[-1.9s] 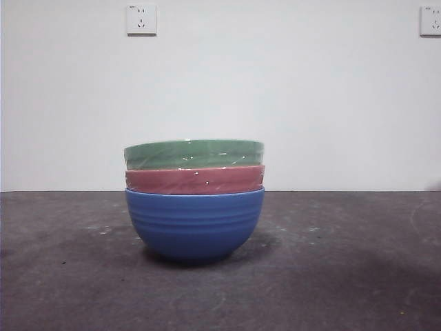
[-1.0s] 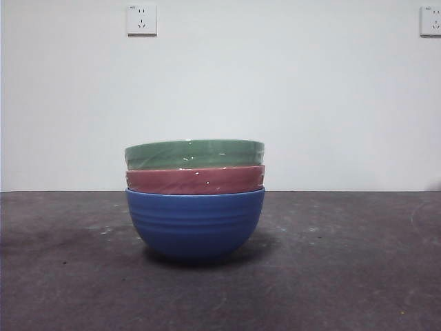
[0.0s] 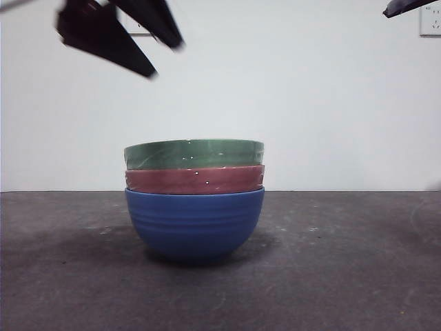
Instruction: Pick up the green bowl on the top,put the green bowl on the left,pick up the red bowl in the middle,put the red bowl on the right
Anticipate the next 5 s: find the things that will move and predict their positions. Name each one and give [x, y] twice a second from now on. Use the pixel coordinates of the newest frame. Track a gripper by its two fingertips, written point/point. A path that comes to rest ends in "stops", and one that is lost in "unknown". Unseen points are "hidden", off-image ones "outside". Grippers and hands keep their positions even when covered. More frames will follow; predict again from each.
green bowl: [194, 177] [194, 177] [182, 135] [91, 89] [40, 163] [49, 224] stops
red bowl: [195, 201] [195, 201] [188, 201] [185, 200] [187, 200] [188, 201] [187, 201] [187, 201] [190, 198] [203, 182] [248, 111]
blue bowl: [195, 223] [195, 223] [188, 223] [185, 223] [187, 223] [188, 223] [187, 223] [187, 223] [189, 222] [199, 210] [189, 220]
left gripper: [179, 47]/[153, 75] [195, 131]/[179, 137] [202, 108]/[192, 107] [115, 59]/[106, 59] [66, 142]/[58, 140] [84, 171]/[62, 172] [82, 67]/[45, 82] outside outside outside outside
right gripper: [365, 0]/[385, 14] [366, 0]/[387, 15] [367, 0]/[387, 16] [367, 0]/[387, 16] [367, 0]/[387, 17] [342, 5]/[364, 27] [266, 45]/[291, 69] [148, 125]/[177, 134] [151, 189]/[163, 183] [161, 166]/[172, 161] [206, 97]/[215, 90]

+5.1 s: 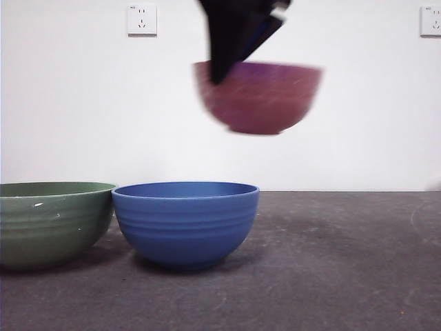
red bowl: [258, 97] [367, 196] [349, 221] stops
right gripper: [216, 83]/[225, 76] [314, 181]/[322, 176] [288, 210]/[300, 204] outside outside outside outside outside outside outside outside

